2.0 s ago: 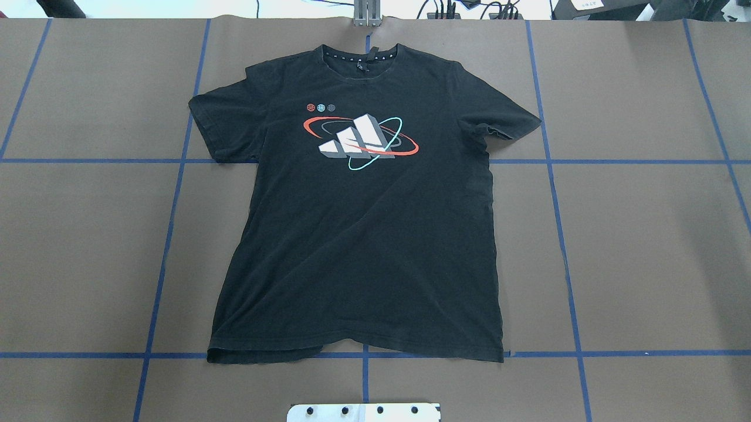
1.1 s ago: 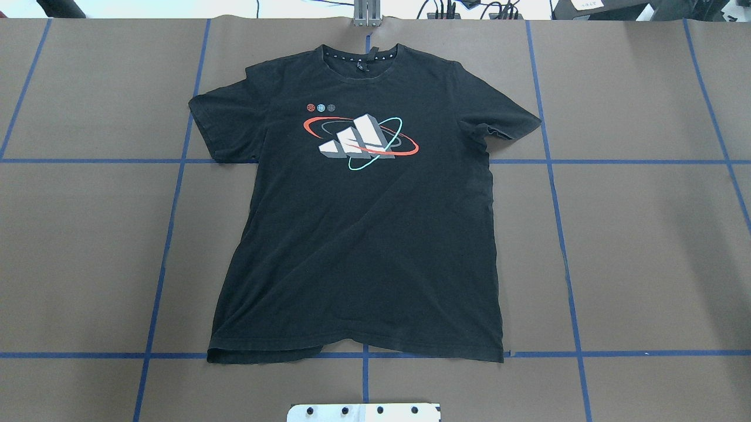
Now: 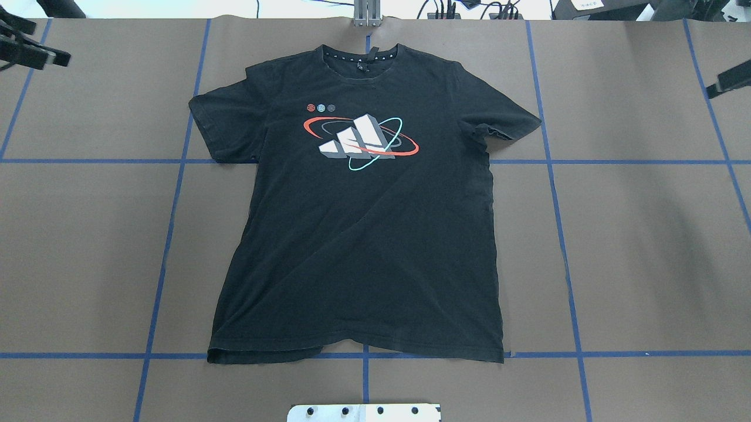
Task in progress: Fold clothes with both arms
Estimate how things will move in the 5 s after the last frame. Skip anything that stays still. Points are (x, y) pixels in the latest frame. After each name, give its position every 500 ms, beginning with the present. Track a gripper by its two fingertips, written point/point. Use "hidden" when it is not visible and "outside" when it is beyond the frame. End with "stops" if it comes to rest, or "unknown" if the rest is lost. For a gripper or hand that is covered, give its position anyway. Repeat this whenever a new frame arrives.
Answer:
robot's left gripper: (39, 30)/(70, 60) (88, 49)/(119, 76) stops
robot's right gripper: (704, 93)/(747, 87) (567, 90)/(608, 91) (534, 99)/(570, 105) (518, 107)/(550, 114) (516, 115)/(543, 120) (516, 117)/(537, 120) (525, 112)/(526, 112) (507, 89)/(508, 89) (470, 75)/(472, 75) (444, 81)/(446, 81) (430, 82)/(432, 82)

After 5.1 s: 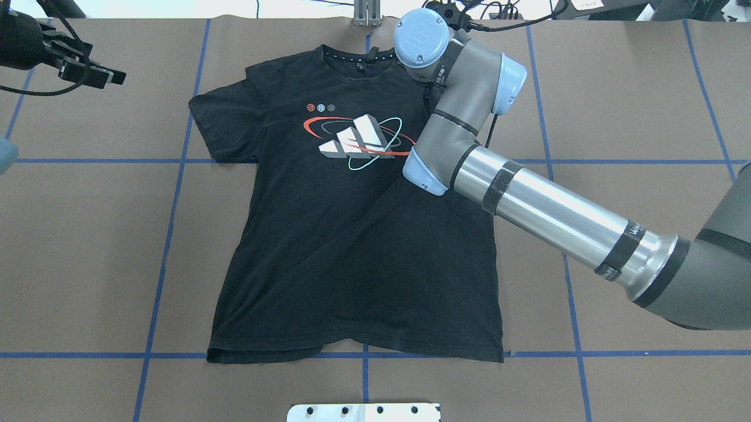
robot's left gripper: (92, 50)/(124, 77) (94, 52)/(126, 78) (128, 66)/(167, 80) (151, 84)/(188, 92) (173, 97)/(205, 101) (185, 100)/(204, 102) (188, 102)/(201, 102) (197, 101)/(197, 101) (212, 91)/(212, 91) (233, 81)/(233, 81) (288, 90)/(288, 90)
robot's right gripper: (429, 82)/(431, 83) (408, 74)/(438, 86) (430, 60)/(471, 70) (503, 75)/(548, 79) (567, 91)/(614, 89) (575, 94)/(622, 91) stops

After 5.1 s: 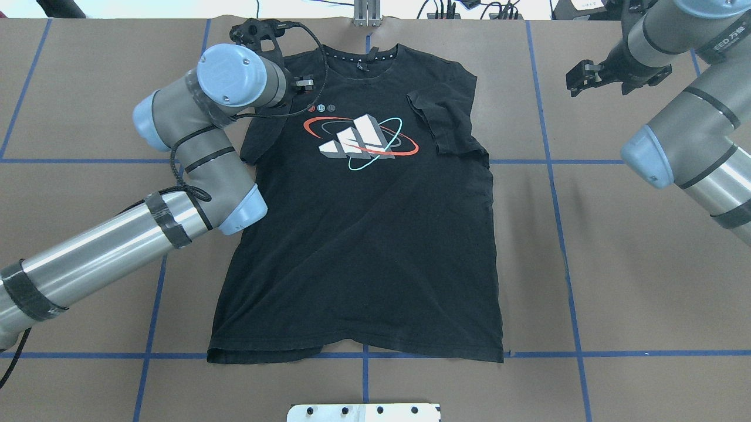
robot's left gripper: (293, 91)/(293, 91) (313, 91)/(314, 91) (310, 94)/(320, 94) (272, 102)/(314, 111) (245, 151)/(287, 164) (196, 227)/(235, 242) (190, 307)/(228, 312) (206, 338)/(235, 339) (212, 341)/(228, 342) (222, 342)/(222, 342) (229, 342)/(230, 342)
robot's right gripper: (574, 93)/(621, 91) (574, 93)/(621, 91) (573, 94)/(620, 92) (547, 107)/(594, 110) (507, 182)/(555, 191) (494, 270)/(544, 281) (497, 286)/(547, 297) (497, 285)/(547, 296) (497, 285)/(547, 296) (502, 286)/(552, 297) (506, 289)/(555, 300)

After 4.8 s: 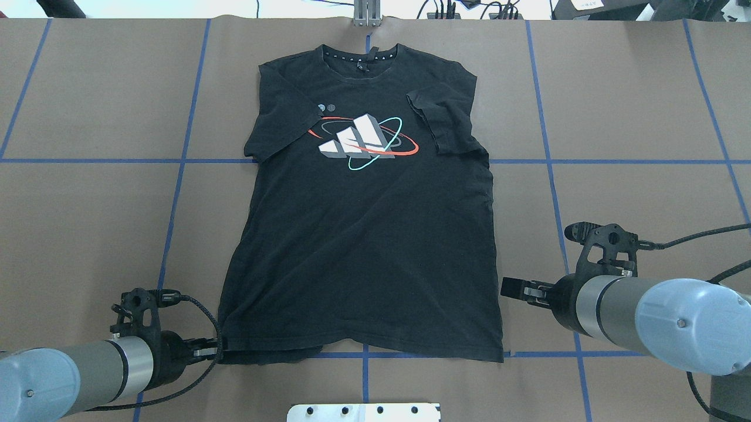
robot's right gripper: (508, 288)/(559, 299) (500, 298)/(547, 309) (485, 327)/(526, 337) (487, 347)/(515, 353) (490, 354)/(513, 358) (491, 360)/(512, 364) (495, 360)/(511, 363) (496, 357)/(512, 360) (491, 358)/(506, 360) (495, 355)/(502, 356) (501, 338)/(502, 338)

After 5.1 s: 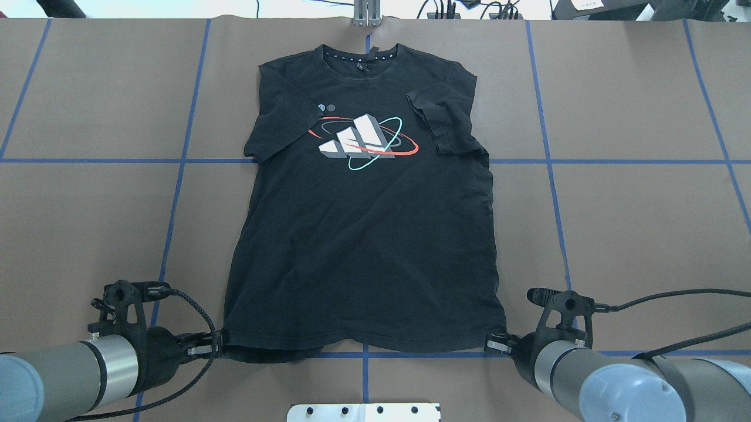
black printed t-shirt: (366, 207) (369, 240) (377, 272) (381, 279) (381, 257) (381, 233) (381, 220) (380, 215) (378, 214) stops
robot's left gripper: (228, 336)/(228, 336) (219, 377)/(220, 377) outside (228, 399)/(229, 399) (270, 251)/(271, 251) (254, 154)/(255, 153) (252, 120)/(252, 120) stops
robot's right gripper: (501, 338)/(503, 338) (515, 389)/(516, 389) outside (521, 377)/(522, 377) (497, 250)/(498, 250) (511, 172)/(512, 173) (507, 134)/(508, 134) (496, 127)/(497, 127) (504, 133)/(505, 133) stops

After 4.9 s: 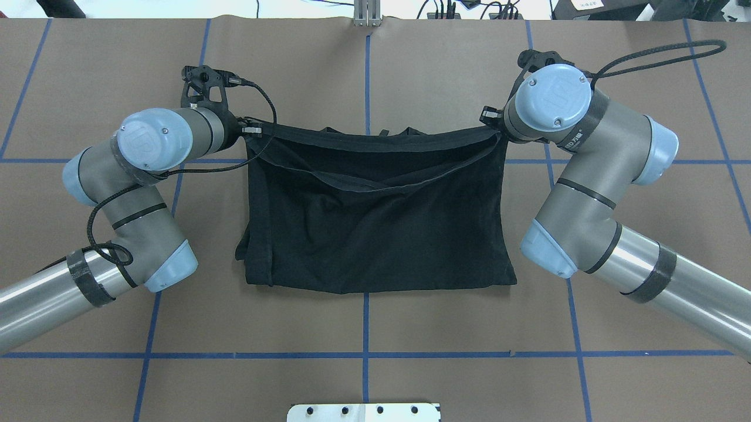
black printed t-shirt: (377, 210) (377, 211) (377, 211) (377, 211) (377, 211) (377, 211) (374, 211) (358, 205) (311, 179) (296, 163) (291, 156)
robot's left gripper: (248, 121)/(248, 121) (236, 116)/(259, 122) (200, 141)/(239, 154) (220, 211)/(257, 222) (242, 259)/(274, 264) (245, 267)/(271, 271) (261, 270)/(262, 271) (217, 217)/(218, 218) (190, 104)/(190, 105) (191, 58)/(197, 61) (161, 54)/(192, 71)
robot's right gripper: (509, 131)/(510, 131) (498, 122)/(523, 129) (492, 114)/(537, 126) (494, 114)/(539, 125) (494, 113)/(539, 125) (493, 113)/(538, 125) (493, 114)/(538, 126) (492, 115)/(537, 127) (490, 116)/(535, 128) (483, 117)/(528, 129) (436, 110)/(477, 127)

